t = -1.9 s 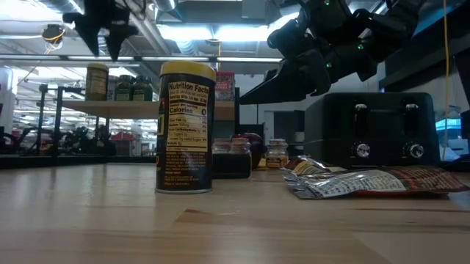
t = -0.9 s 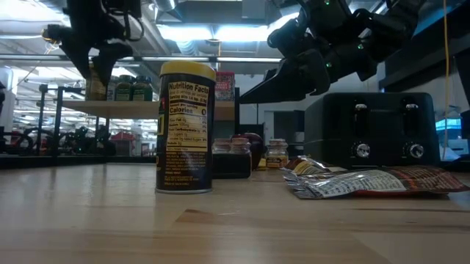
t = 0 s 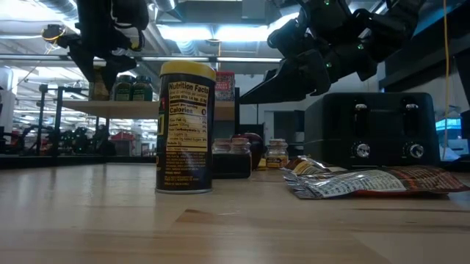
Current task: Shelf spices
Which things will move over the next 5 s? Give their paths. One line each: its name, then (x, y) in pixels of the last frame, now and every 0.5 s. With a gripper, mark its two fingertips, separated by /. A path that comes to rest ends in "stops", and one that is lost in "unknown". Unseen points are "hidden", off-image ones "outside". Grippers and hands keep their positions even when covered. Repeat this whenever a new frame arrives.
tall dark spice canister with yellow lid: (186, 128) (186, 128) (186, 128) (186, 128) (185, 128) (185, 128) (184, 120) (184, 100) (171, 74) (140, 49) (108, 60)
robot's left gripper: (93, 81)/(109, 89) (94, 82)/(110, 90) (118, 79)/(132, 82) (188, 50)/(187, 35) (220, 34)/outside (210, 74)/(192, 44) (200, 101)/(183, 83) (203, 106)/(195, 92) (185, 41)/(186, 27) (138, 37)/(150, 33) (101, 52)/(116, 55)
robot's right gripper: (243, 92)/(239, 94) (243, 92)/(239, 94) (243, 92)/(239, 94) (243, 91)/(239, 94) (248, 83)/(239, 89) stops

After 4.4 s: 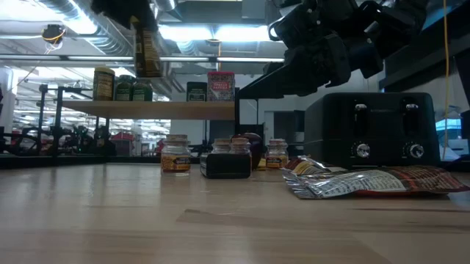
tall dark spice canister with yellow lid: (147, 46) (114, 58) (93, 70) (90, 77) (87, 77) (86, 93) (30, 144) (14, 156) stops
robot's left gripper: (147, 36)/(156, 31) (106, 50)/(121, 51) (94, 59)/(108, 63) (94, 68)/(109, 73) (90, 69)/(107, 75) (92, 62)/(110, 67) (119, 55)/(134, 53) (108, 59)/(109, 45) (27, 112)/(13, 108) (1, 134)/outside outside

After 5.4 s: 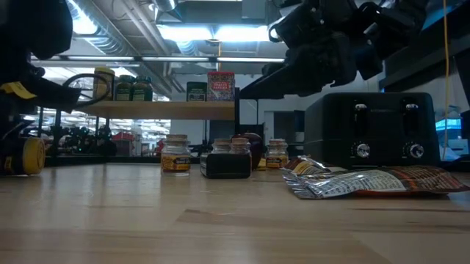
tall dark spice canister with yellow lid: (9, 156) (51, 120) (106, 58) (115, 49) (107, 61) (98, 72) (97, 78) (102, 78) (105, 78) (105, 78) (100, 78)
robot's left gripper: (3, 174)/outside (62, 138)/(66, 139) (125, 43)/(138, 38) (116, 54)/(132, 55) (100, 76)/(118, 76) (96, 77)/(114, 78) (93, 78)/(116, 80) (106, 57)/(127, 63) (117, 23)/(137, 30) (138, 61)/(147, 72) (121, 71)/(128, 86)
robot's right gripper: (251, 80)/(239, 85) (244, 91)/(234, 94) (244, 92)/(234, 95) (243, 91)/(234, 94) (242, 91)/(233, 94) (242, 91)/(233, 94) (241, 92)/(233, 94) (239, 94)/(233, 95) (239, 95)/(233, 96) stops

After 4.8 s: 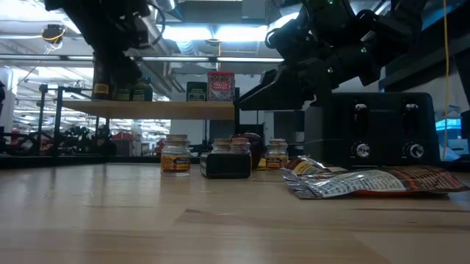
tall dark spice canister with yellow lid: (105, 78) (93, 78) (88, 78) stops
robot's left gripper: (127, 69)/(136, 83) (111, 73)/(118, 88) (105, 73)/(112, 89) (119, 59)/(128, 72) (140, 26)/(145, 23) (137, 39)/(143, 38) (137, 41)/(143, 39) (134, 47)/(141, 47) (133, 51)/(140, 51) stops
robot's right gripper: (239, 98)/(234, 97) (239, 98)/(234, 98) (239, 98)/(234, 98) (238, 101)/(235, 99) (245, 94)/(243, 96) (247, 70)/(244, 72) (237, 73)/(233, 77) (214, 107)/(214, 106) (225, 144)/(223, 134) (219, 148)/(217, 137) (228, 157)/(219, 147)

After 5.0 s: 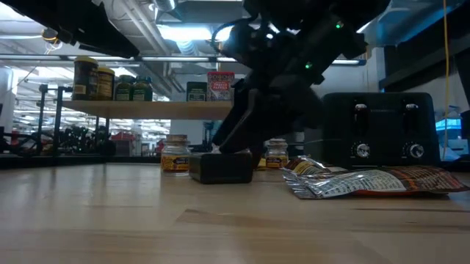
dark green black pepper tin: (221, 168) (241, 170) (241, 170) (231, 169) (231, 169) (231, 169) (231, 169) (231, 169) (228, 169) stops
small glass spice jar with orange label: (176, 155) (176, 155) (176, 155) (176, 155) (173, 155) (164, 155) (150, 155) stops
robot's left gripper: (133, 55)/(139, 53) (133, 62)/(141, 55) (190, 74)/(193, 67) (212, 129)/(219, 131) (208, 140)/(215, 144) (196, 141)/(201, 150) (204, 110)/(213, 108) (202, 142)/(211, 146) (206, 142)/(214, 145) (205, 154)/(214, 158) (207, 150)/(214, 155)
robot's right gripper: (228, 157)/(219, 147) (261, 129)/(245, 123) (277, 152)/(266, 138) (267, 148)/(261, 135) (267, 147)/(259, 135) (262, 143)/(256, 131) (263, 143)/(256, 131) (263, 143)/(256, 131) (262, 166)/(254, 151) (244, 146)/(242, 133) (253, 156)/(247, 139)

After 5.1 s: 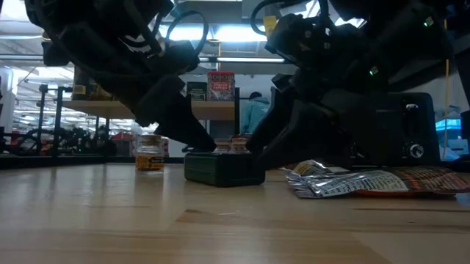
dark green black pepper tin: (225, 169) (222, 166) (215, 155) (204, 144) (201, 145) (205, 145) (212, 145) (215, 145) (217, 145) (214, 116) (212, 87)
small glass spice jar with orange label: (150, 155) (147, 155) (134, 155) (110, 155) (93, 155) stops
robot's left gripper: (206, 144)/(214, 148) (200, 148)/(209, 152) (190, 157)/(199, 161) (185, 165)/(192, 171) (179, 159)/(185, 166) (177, 142)/(184, 141) (194, 143)/(203, 134) (200, 100)/(206, 83) (226, 97)/(216, 91) (221, 130)/(209, 131) (215, 75)/(212, 73)
robot's right gripper: (252, 155)/(247, 138) (251, 153)/(246, 137) (235, 135)/(236, 119) (214, 101)/(221, 87) (223, 76)/(230, 65) (234, 122)/(242, 112) (220, 124)/(227, 114) (238, 94)/(242, 83) (305, 122)/(300, 113) (316, 122)/(314, 118) (310, 117)/(309, 112)

